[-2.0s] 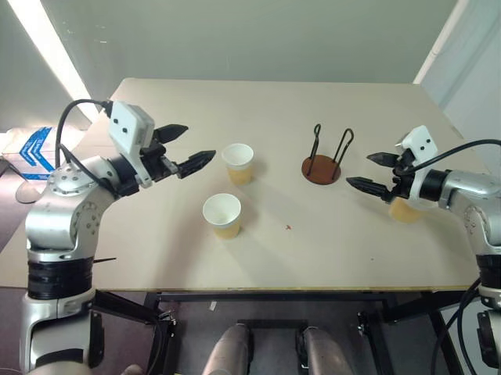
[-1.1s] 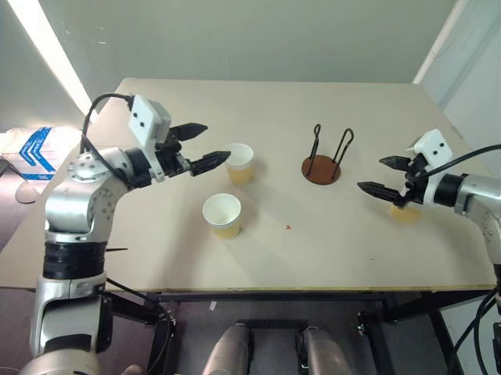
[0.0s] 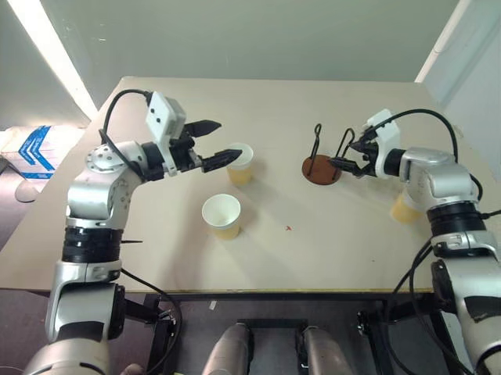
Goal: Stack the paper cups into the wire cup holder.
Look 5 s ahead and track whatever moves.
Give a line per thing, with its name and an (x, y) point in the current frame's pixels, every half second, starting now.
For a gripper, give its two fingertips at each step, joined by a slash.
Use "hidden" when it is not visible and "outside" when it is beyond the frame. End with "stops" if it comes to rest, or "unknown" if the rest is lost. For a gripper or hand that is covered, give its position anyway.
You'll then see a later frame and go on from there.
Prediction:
wire cup holder with wooden base: (325, 159) (325, 159) (315, 170) (301, 201) (297, 216) stops
yellow paper cup: (413, 202) (413, 202) (413, 202) (413, 202) (413, 202) (413, 202) (413, 202) (413, 202) (413, 202) (398, 188) (346, 145)
left gripper: (222, 124)/(243, 151) (214, 125)/(236, 152) (222, 137)/(238, 166) (238, 156)/(246, 191) (243, 165)/(248, 202) (243, 165)/(248, 202) (243, 160)/(250, 198) (243, 159)/(250, 196) (243, 159)/(250, 195) (238, 160)/(246, 196) (233, 164)/(239, 202)
right gripper: (348, 145)/(328, 160) (337, 149)/(332, 153) (326, 160)/(324, 162) (312, 190)/(311, 194) (308, 206)/(307, 217) (338, 208)/(326, 236) (388, 171)/(375, 206) (409, 187)/(400, 221) (410, 197)/(402, 218) (399, 192)/(393, 201) (355, 154)/(346, 167)

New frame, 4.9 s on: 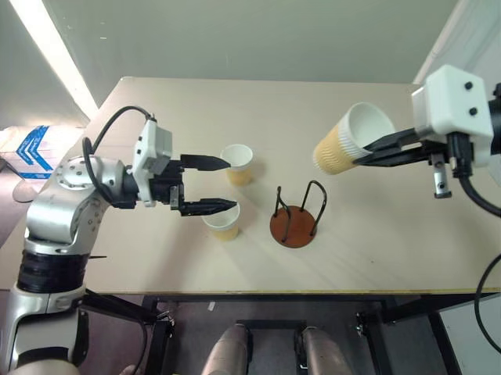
yellow paper cup: (353, 139) (320, 167) (302, 196) (295, 208) (294, 210) (294, 210) (294, 210) (294, 210) (294, 210) (299, 211) (300, 211)
yellow paper cup: (222, 216) (222, 216) (222, 216) (222, 217) (220, 218) (218, 220) (219, 221) (222, 218) (237, 186) (273, 157) (301, 172)
left gripper: (231, 166)/(237, 203) (241, 158)/(245, 198) (241, 158)/(245, 198) (238, 167)/(244, 208) (212, 199)/(213, 242) (212, 211)/(209, 251) (222, 212)/(214, 251) (228, 226)/(229, 230) (236, 193)/(240, 202) (268, 160)/(274, 174) (297, 173)/(301, 188)
right gripper: (362, 148)/(352, 162) (326, 177)/(323, 188) (309, 192)/(314, 205) (321, 149)/(319, 177) (336, 149)/(332, 178) (340, 150)/(335, 179) (343, 152)/(338, 181) (341, 150)/(334, 180) (341, 176)/(337, 207) (341, 180)/(335, 211) (351, 181)/(341, 212)

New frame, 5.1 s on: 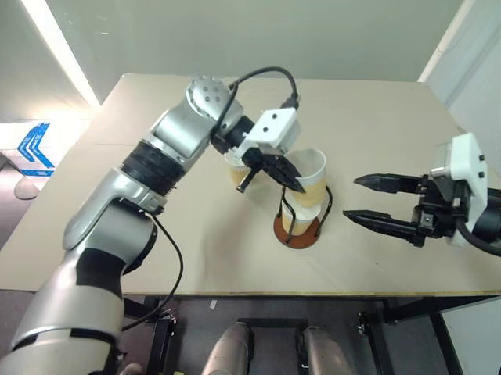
yellow paper cup: (306, 177) (303, 184) (301, 205) stops
yellow paper cup: (241, 163) (243, 163) (243, 163) (245, 165) (245, 165) (241, 160) (258, 150) (279, 139) (297, 168) (301, 178) (305, 197)
left gripper: (302, 178)/(306, 193) (300, 186)/(302, 199) (312, 165)/(287, 202) (257, 157)/(246, 187) (252, 158)/(239, 184) (244, 167)/(242, 173) (256, 156)/(259, 167) (272, 144)/(279, 160) (287, 168)/(292, 187) (297, 176)/(298, 195) (326, 143)/(308, 182)
right gripper: (353, 181)/(342, 212) (355, 186)/(344, 216) (357, 184)/(345, 214) (352, 183)/(344, 213) (353, 183)/(345, 213) (353, 182)/(345, 213) (358, 174)/(348, 205) (364, 172)/(351, 202) (387, 159)/(369, 189) (384, 167)/(366, 197) (384, 168)/(367, 198)

